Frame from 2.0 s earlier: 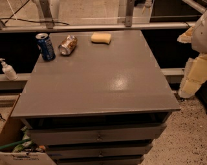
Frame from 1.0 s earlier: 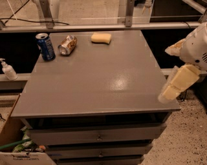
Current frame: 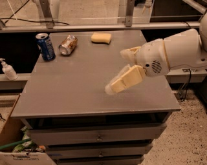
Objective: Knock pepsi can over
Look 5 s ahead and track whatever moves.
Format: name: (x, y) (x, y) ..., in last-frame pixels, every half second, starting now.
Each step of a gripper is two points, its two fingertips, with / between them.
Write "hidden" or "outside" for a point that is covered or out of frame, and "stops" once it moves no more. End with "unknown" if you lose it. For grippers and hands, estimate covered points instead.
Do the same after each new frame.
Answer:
robot gripper: (108, 91)/(122, 53) (105, 89)/(121, 52) (102, 87)/(121, 52) (83, 84)/(110, 56) (75, 74)/(105, 52) (73, 68)/(105, 48) (73, 69)/(103, 46) (68, 70)/(95, 42) (60, 71)/(83, 39) (51, 70)/(73, 40) (45, 66)/(66, 38)

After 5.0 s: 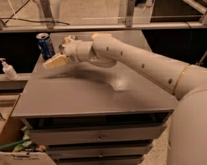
blue pepsi can: (46, 47) (46, 47) (46, 47) (45, 48) (46, 46) (50, 43) (57, 40) (69, 41) (81, 44) (91, 48) (100, 53)
robot gripper: (45, 66)/(66, 38) (38, 61)/(59, 36) (31, 59)/(51, 35) (34, 54)/(48, 39) (38, 50)/(48, 40) (43, 47)/(53, 37) (51, 45)/(60, 34) (64, 48)/(72, 36) (77, 52)/(82, 38) (90, 56)/(92, 42) (100, 62)/(100, 48)

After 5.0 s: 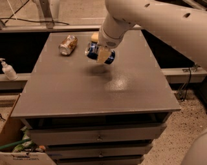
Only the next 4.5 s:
blue pepsi can: (100, 53) (104, 57) (107, 60) (106, 62) (105, 63) (104, 66) stops
robot gripper: (100, 62)/(100, 48) (105, 66)/(103, 52) (109, 68)/(104, 54) (108, 70)/(103, 55) (107, 71)/(102, 55) (114, 79)/(97, 47) (113, 79)/(97, 46) (113, 79)/(103, 44) (114, 79)/(112, 43) (115, 79)/(119, 42)

